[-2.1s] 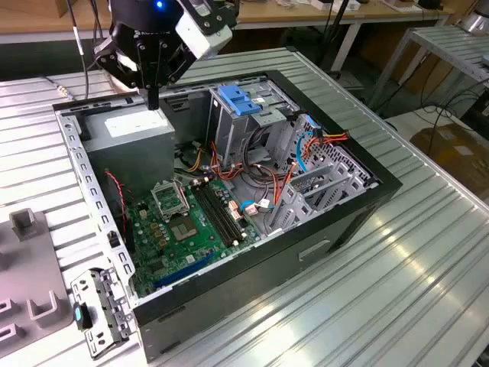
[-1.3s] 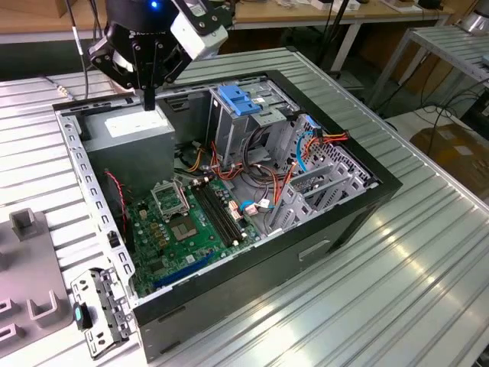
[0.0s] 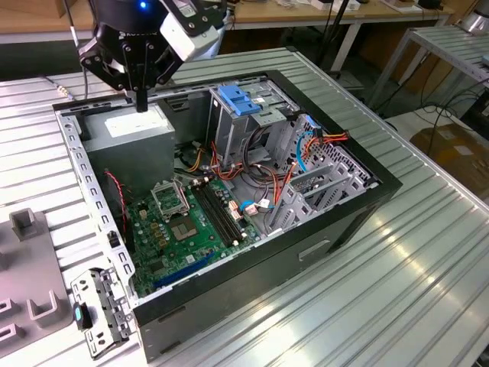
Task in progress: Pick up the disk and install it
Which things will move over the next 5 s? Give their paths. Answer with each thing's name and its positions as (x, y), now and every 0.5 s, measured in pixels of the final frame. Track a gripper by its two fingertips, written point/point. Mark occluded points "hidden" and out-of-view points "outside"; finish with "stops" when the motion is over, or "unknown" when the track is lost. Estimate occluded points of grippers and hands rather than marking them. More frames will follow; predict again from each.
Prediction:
gripper: (144, 111)/(144, 112) (140, 112)/(140, 112) (137, 113)/(136, 113) (134, 114)/(133, 114) (131, 114)/(131, 115) (127, 115)/(127, 115) (124, 116)/(124, 116) (122, 117)/(121, 117) (118, 118)/(118, 118) (114, 119)/(114, 119) (111, 120)/(110, 120)

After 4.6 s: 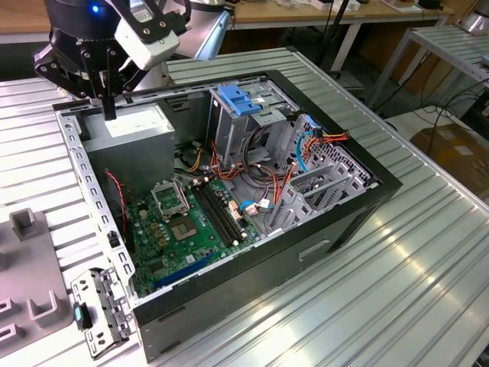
gripper: (113, 120)/(113, 120) (110, 121)/(109, 121) (103, 122)/(103, 122) (87, 125)/(86, 125) (68, 127)/(68, 127) (47, 132)/(46, 132) (29, 136)/(29, 136) (10, 140)/(10, 141) outside outside outside

